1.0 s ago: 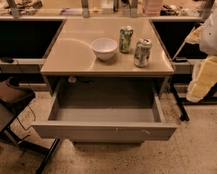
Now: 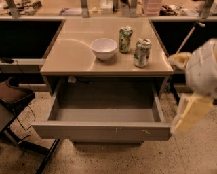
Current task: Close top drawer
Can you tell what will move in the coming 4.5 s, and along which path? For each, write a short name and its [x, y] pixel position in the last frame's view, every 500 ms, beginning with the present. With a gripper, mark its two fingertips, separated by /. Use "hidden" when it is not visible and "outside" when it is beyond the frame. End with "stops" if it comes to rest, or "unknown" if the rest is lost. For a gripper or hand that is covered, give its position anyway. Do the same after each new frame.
gray drawer: [106, 108] [106, 108] [106, 108] [106, 108] [106, 108] [106, 108] [106, 104] [106, 98] [106, 92] [106, 90]
robot gripper with yellow fingers: [169, 59]/[173, 132] [151, 95]/[153, 160] [137, 141]/[141, 173] [138, 169]/[142, 173] outside outside [166, 133]/[152, 165] [161, 122]/[147, 153] [147, 114]/[134, 144] [132, 109]/[120, 139]

